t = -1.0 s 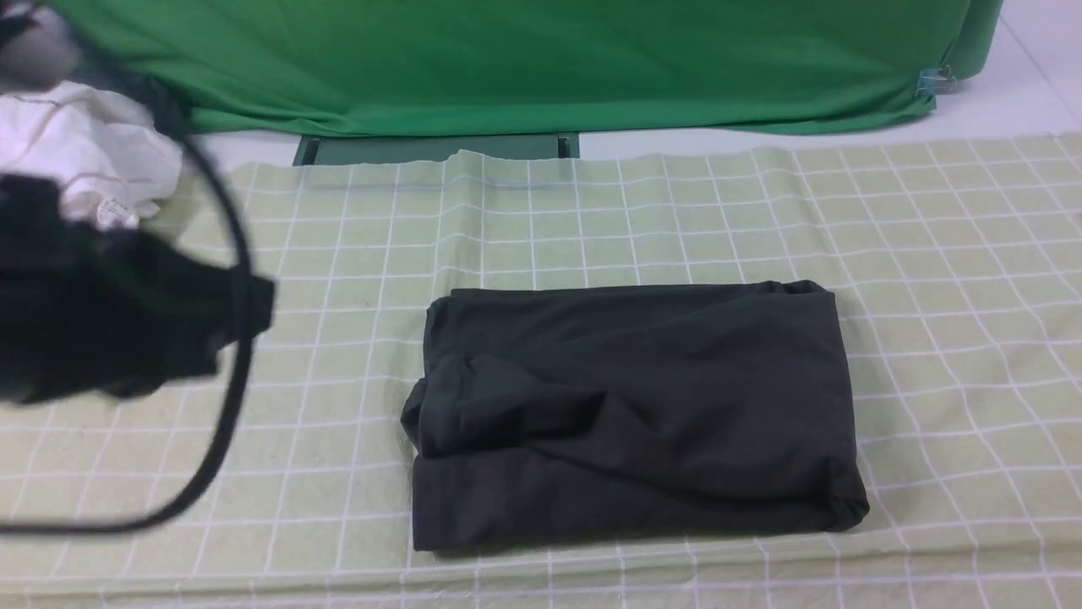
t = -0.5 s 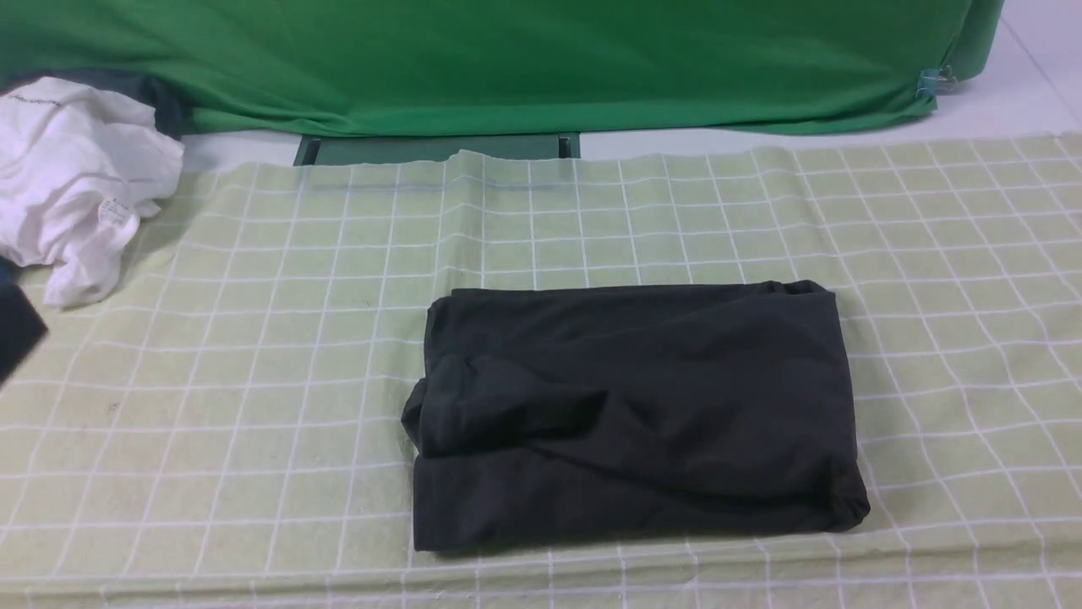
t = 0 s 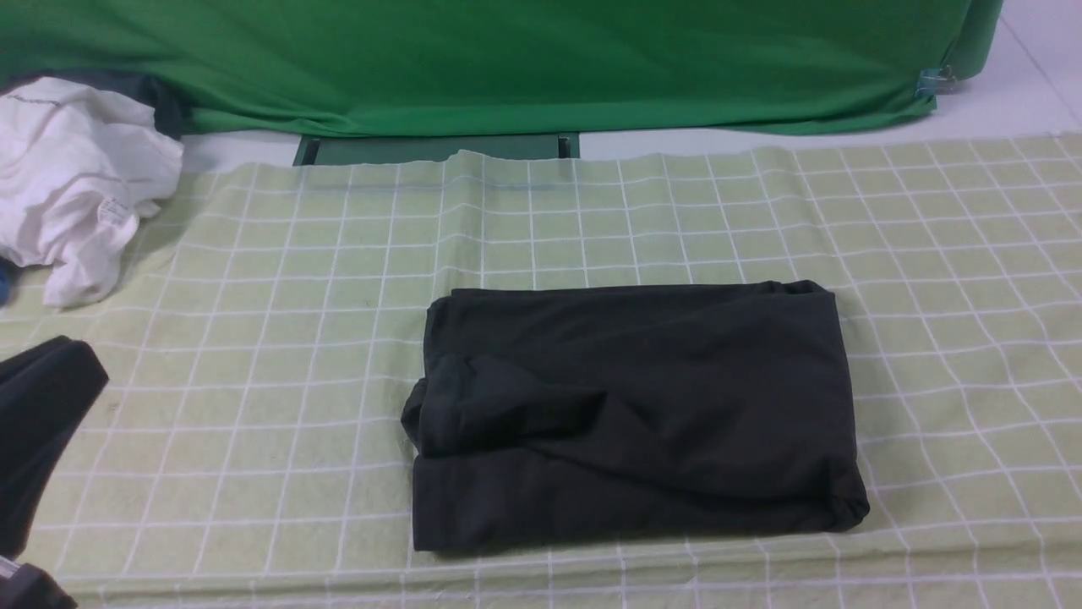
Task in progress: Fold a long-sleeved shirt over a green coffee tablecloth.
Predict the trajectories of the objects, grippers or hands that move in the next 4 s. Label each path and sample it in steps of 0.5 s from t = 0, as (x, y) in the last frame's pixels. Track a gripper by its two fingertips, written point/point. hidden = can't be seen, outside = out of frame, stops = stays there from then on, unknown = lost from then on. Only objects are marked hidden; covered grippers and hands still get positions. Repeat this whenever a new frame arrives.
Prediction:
robot's left gripper: (72, 360)/(74, 360) (93, 438)/(95, 439) (40, 460)/(42, 460) (68, 506)/(70, 507) (55, 511)/(58, 512) stops

